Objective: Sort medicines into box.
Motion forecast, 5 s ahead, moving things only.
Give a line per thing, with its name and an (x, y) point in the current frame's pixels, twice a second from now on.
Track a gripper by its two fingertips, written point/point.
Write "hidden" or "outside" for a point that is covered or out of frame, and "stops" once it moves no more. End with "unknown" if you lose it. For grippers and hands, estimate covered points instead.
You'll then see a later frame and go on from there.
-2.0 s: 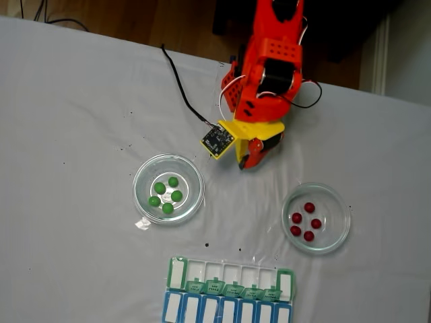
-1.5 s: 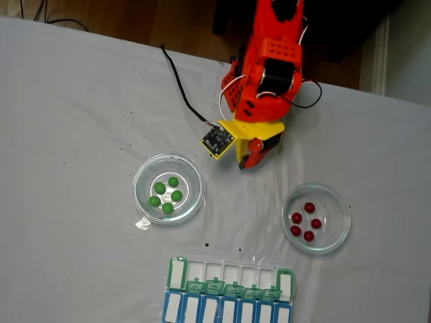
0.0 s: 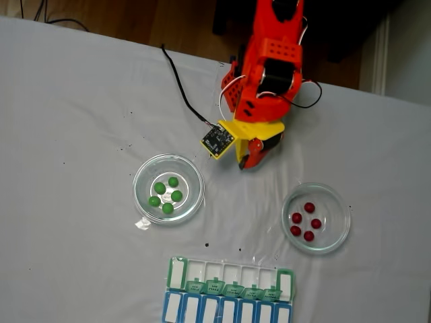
gripper: (240, 166)/(242, 168) (245, 167)/(247, 170) (258, 168)/(261, 172) (270, 170)/(273, 174) (284, 201)/(288, 205) (296, 210)/(301, 215) (301, 214)/(306, 220) (304, 219)/(309, 227) (305, 223)/(311, 234) (305, 226)/(312, 238) (305, 228)/(312, 239)

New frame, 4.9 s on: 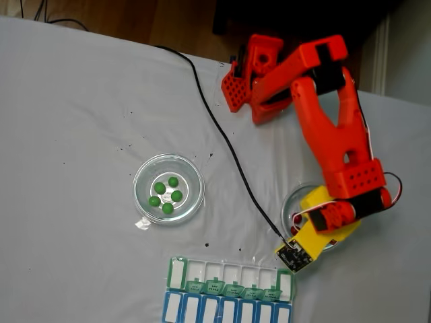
red pill: (296, 218) (296, 218) (293, 217) (291, 216) (290, 217) (290, 217) (290, 217) (290, 217) (290, 217) (290, 217) (294, 209)

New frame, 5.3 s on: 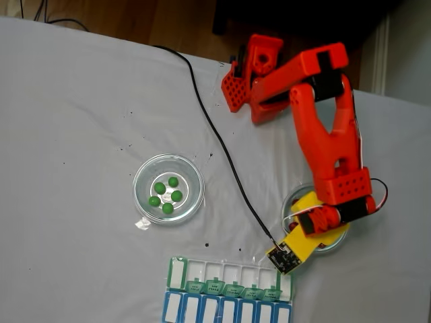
gripper: (299, 226)/(305, 236) (292, 227)/(297, 237) (279, 240)/(283, 250) (265, 255)/(267, 266) (259, 263)/(260, 273) (258, 265)/(260, 276) (258, 267)/(259, 278) (258, 269)/(259, 279) (260, 270)/(260, 281) (262, 271)/(262, 281) (264, 271)/(264, 282)

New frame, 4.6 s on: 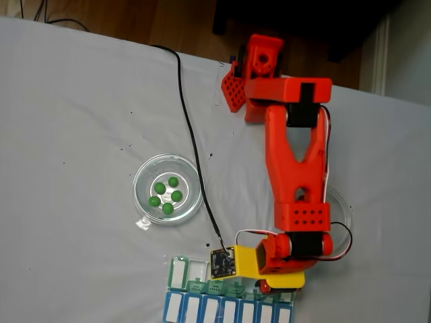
gripper: (263, 271)/(263, 281) (265, 271)/(265, 283) (272, 268)/(273, 281) (276, 266)/(277, 279) (273, 264)/(274, 277) (268, 266)/(270, 279) (266, 273)/(267, 285) (264, 277)/(266, 288) (263, 277)/(264, 287) (261, 280)/(263, 290) (260, 284)/(261, 293)

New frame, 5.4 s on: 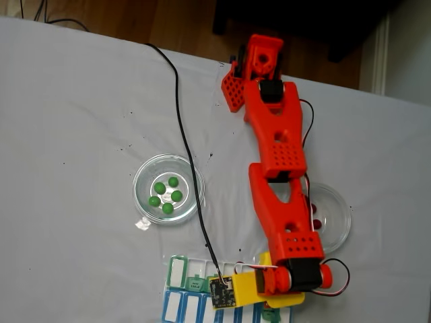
gripper: (261, 282)/(262, 291) (261, 272)/(262, 281) (266, 256)/(268, 264) (293, 217)/(298, 224) (300, 208)/(306, 215) (302, 210)/(310, 217) (305, 213)/(313, 221) (305, 218)/(314, 226) (302, 222)/(312, 229) (299, 223)/(310, 230) (298, 224)/(309, 231)

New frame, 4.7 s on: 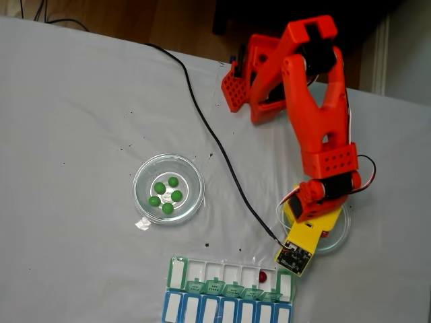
red pill: hidden hidden hidden hidden hidden hidden hidden hidden hidden (291, 223) (290, 213)
gripper: (298, 223)/(309, 231) (298, 224)/(309, 231) (299, 225)/(310, 231) (299, 225)/(310, 231) (298, 225)/(309, 231) (295, 224)/(307, 231) (295, 224)/(306, 231) (295, 225)/(306, 231) (296, 225)/(307, 230) (296, 222)/(306, 226) (296, 217)/(306, 223)

